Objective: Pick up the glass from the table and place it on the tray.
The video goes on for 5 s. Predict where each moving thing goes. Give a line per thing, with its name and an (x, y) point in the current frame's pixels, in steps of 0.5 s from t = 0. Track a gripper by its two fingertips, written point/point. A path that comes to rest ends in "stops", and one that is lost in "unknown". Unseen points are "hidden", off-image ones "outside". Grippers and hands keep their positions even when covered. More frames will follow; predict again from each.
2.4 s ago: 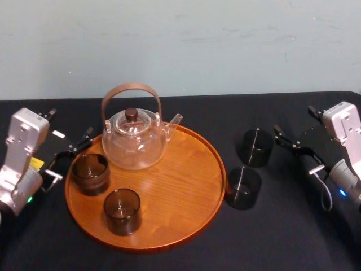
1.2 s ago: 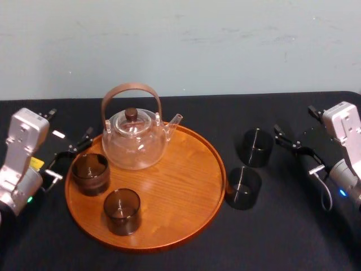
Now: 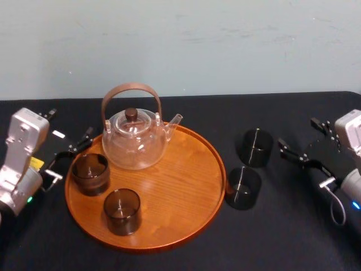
robot's right gripper: (281, 137)/(312, 120) (288, 163)/(317, 144) (284, 193)/(310, 171) (271, 208)/(294, 183) (255, 207)/(276, 181) (248, 206)/(270, 183) (242, 202)/(263, 180) (237, 196)/(260, 176) (232, 192)/(254, 173) stops

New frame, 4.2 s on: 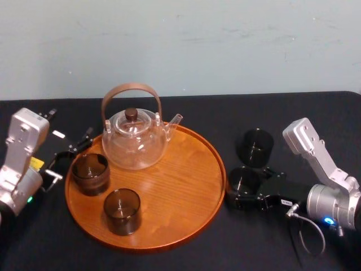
smoky glass cup: (243, 188) (244, 186) (245, 185) (247, 175) (234, 171) (210, 175) (191, 188) (184, 197) (183, 200) stops
robot's right gripper: (231, 191)/(253, 172) (232, 190)/(252, 173) (232, 190)/(252, 173) (236, 177)/(256, 159) (226, 171)/(245, 150) (198, 180)/(215, 157) (179, 195)/(195, 171) (173, 202)/(189, 179) (172, 206)/(188, 183) stops

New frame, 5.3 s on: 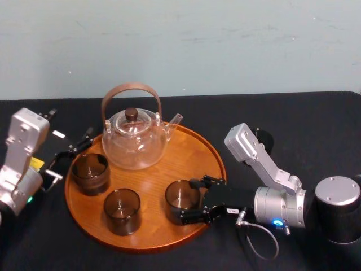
robot's right gripper: (172, 208)/(190, 183) (185, 211)/(201, 185) (214, 209)/(232, 184) (245, 192)/(265, 171) (262, 168)/(286, 155) (260, 157)/(286, 147) (256, 154)/(281, 144) (250, 149)/(275, 140) (247, 146)/(272, 138) (243, 146)/(268, 137) (244, 145)/(267, 137)

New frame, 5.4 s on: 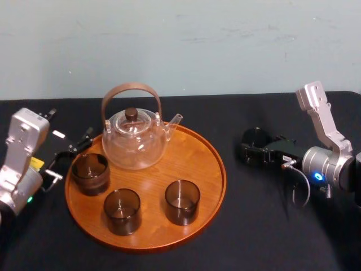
smoky glass cup: (255, 147) (253, 140) (251, 132) (231, 131) (212, 136) (206, 149) (202, 155) (199, 156) (197, 158) stops
robot's right gripper: (244, 145)/(267, 137) (244, 142)/(267, 134) (241, 130)/(264, 121) (220, 131)/(241, 119) (200, 136)/(221, 123) (194, 150)/(213, 136) (191, 158)/(210, 143) (187, 157)/(206, 142) (186, 159)/(205, 144) stops

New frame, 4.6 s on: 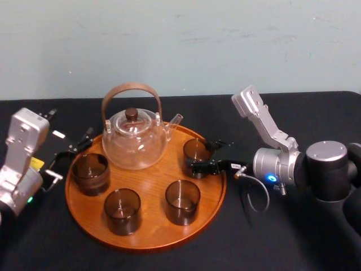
robot's right gripper: (187, 160)/(205, 145) (186, 161)/(207, 145) (187, 161)/(207, 145) (204, 163)/(224, 146) (231, 157)/(252, 141) (258, 134)/(284, 123) (263, 136)/(290, 128) stops

